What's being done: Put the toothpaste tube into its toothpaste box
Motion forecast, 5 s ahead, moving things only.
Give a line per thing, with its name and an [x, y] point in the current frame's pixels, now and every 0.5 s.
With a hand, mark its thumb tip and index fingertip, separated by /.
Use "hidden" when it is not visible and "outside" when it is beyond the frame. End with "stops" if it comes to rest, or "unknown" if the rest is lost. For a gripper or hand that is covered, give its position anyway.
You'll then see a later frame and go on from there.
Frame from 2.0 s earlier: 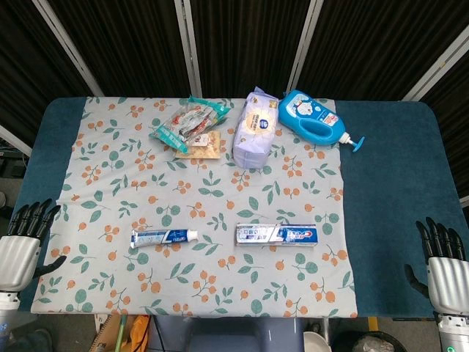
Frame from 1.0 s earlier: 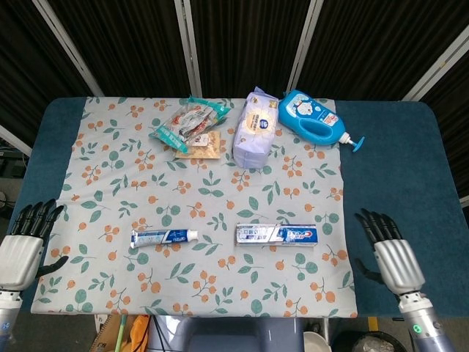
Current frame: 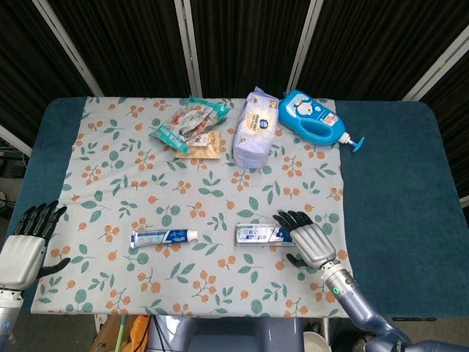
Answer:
blue and white toothpaste tube: [164, 237] [164, 237] [164, 237] [164, 237] [164, 237] [164, 237] [166, 237] [164, 218] [173, 191] [186, 185] [188, 185]
blue and white toothpaste box: [276, 235] [277, 235] [276, 235] [282, 232] [288, 229] [290, 226] [291, 225] [292, 223] [288, 222] [288, 219] [288, 217]
left robot hand: [70, 259]/[66, 208] [71, 260]/[67, 208] [73, 256]/[69, 205] [99, 248]/[103, 207] [136, 252]/[145, 219] [156, 251]/[163, 224] [153, 249]/[158, 229] [148, 229]/[156, 210] [151, 202]/[164, 183] [158, 195]/[176, 176] [160, 196]/[179, 176]
right robot hand: [287, 255]/[273, 216] [287, 250]/[276, 216] [286, 248]/[278, 221] [294, 247]/[286, 220] [300, 244]/[294, 216] [302, 242]/[296, 213] [302, 240]/[297, 212] [304, 238]/[298, 210] [299, 238]/[296, 208] [297, 235]/[297, 204] [297, 234]/[298, 203]

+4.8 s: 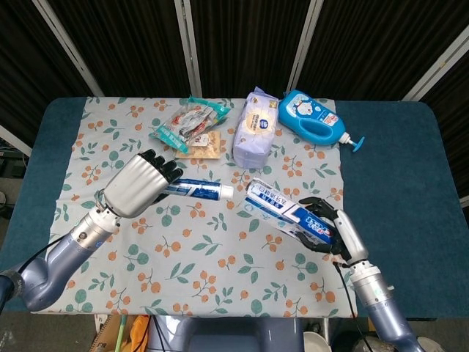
blue and white toothpaste tube: [189, 188] [188, 182] [203, 188] [223, 192] hidden hidden hidden hidden hidden hidden hidden
blue and white toothpaste box: [289, 216] [287, 218] [284, 219] [283, 220] [282, 220] [287, 222] [298, 216] [308, 208] [315, 200] [318, 198] [309, 214]
left robot hand: [161, 198]/[180, 178] [159, 193]/[177, 172] [172, 196]/[192, 177] [190, 197]/[210, 180] [226, 197]/[247, 185] [256, 192]/[280, 181] [274, 189]/[307, 165] [274, 179]/[313, 148] [234, 174]/[270, 143] [160, 196]/[185, 165] [106, 230]/[115, 200]
right robot hand: [298, 233]/[299, 202] [295, 235]/[296, 204] [294, 237]/[294, 206] [292, 239]/[291, 207] [292, 239]/[290, 206] [291, 240]/[296, 202] [300, 234]/[305, 195] [311, 226]/[316, 187] [322, 218]/[327, 181] [323, 217]/[328, 182] [313, 229]/[318, 201]

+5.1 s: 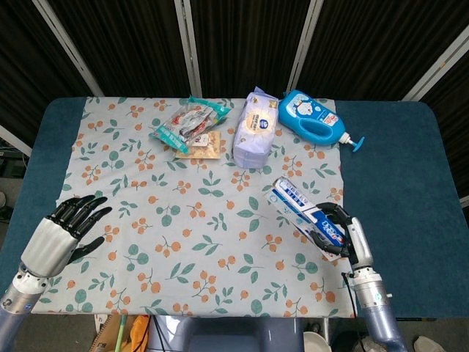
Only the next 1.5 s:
blue and white toothpaste box: [308, 219] [304, 233] [300, 243] [300, 245]
left robot hand: [103, 238]/[111, 208] [100, 242]/[105, 210] [100, 243]/[102, 210] [97, 247]/[97, 207]
right robot hand: [311, 232]/[316, 206] [307, 245]/[312, 222] [303, 257]/[310, 227] [322, 268]/[323, 220]

